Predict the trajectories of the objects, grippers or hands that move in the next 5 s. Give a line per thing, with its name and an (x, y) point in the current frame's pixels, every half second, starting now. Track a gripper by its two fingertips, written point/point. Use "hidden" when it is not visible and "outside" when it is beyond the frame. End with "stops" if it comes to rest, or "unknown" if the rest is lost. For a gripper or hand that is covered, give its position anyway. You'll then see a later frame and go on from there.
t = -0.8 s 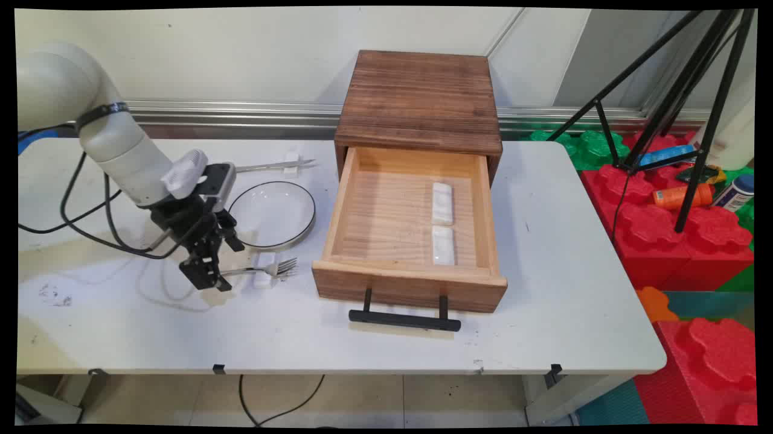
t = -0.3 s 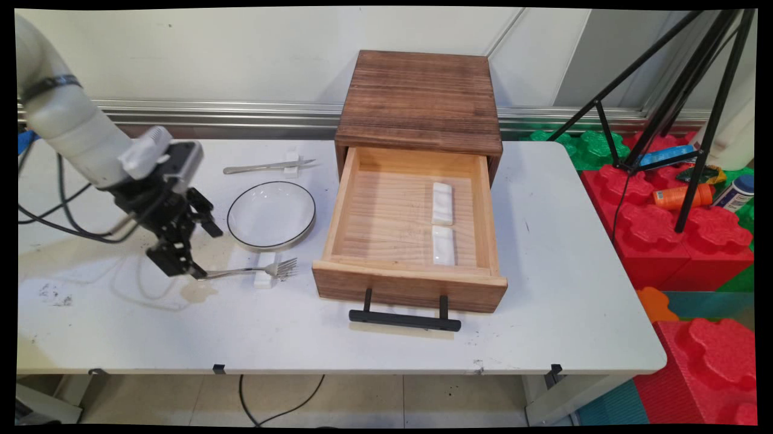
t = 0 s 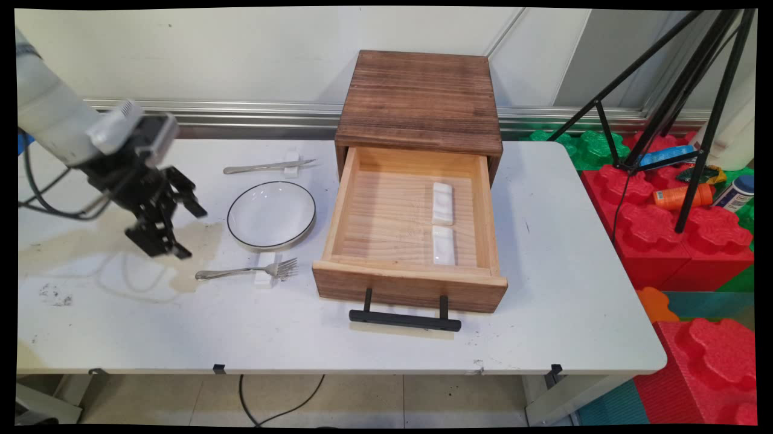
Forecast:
silver table knife: (269, 166) (269, 166) (269, 166) (269, 166) (269, 166) (269, 166) (269, 166) (269, 166) (266, 164) (258, 158) (249, 142)
robot gripper: (188, 256)/(204, 215) (187, 192)/(194, 154) (208, 166)/(210, 130) (229, 141)/(228, 109) (246, 154)/(248, 123) (263, 167)/(267, 137) (272, 174)/(277, 145) (275, 174)/(279, 155) (274, 170)/(276, 162) (267, 163)/(269, 156) (258, 147)/(260, 139)

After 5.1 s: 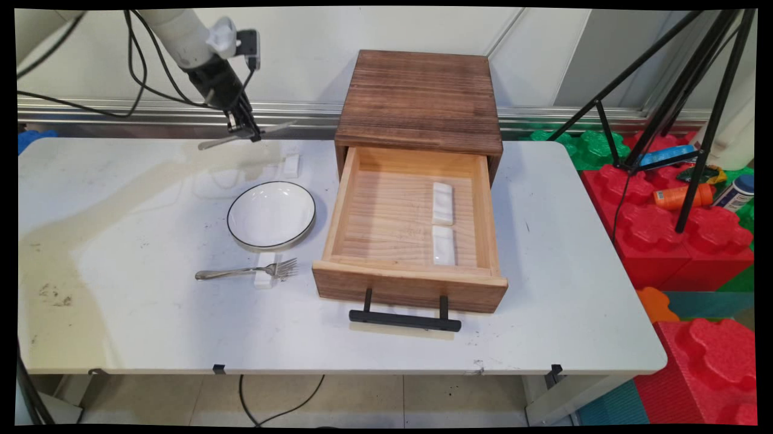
silver table knife: (246, 135) (259, 114) (287, 111) (327, 116) (377, 125) (412, 141) (420, 162) (415, 178) (408, 188) (406, 196) (408, 206)
robot gripper: (255, 140)/(257, 133) (268, 120)/(270, 112) (295, 116)/(299, 107) (335, 122)/(339, 113) (385, 133)/(389, 123) (419, 148)/(422, 139) (426, 169)/(428, 159) (420, 185)/(422, 176) (412, 195)/(414, 185) (414, 203)/(416, 194) (418, 210)/(420, 203)

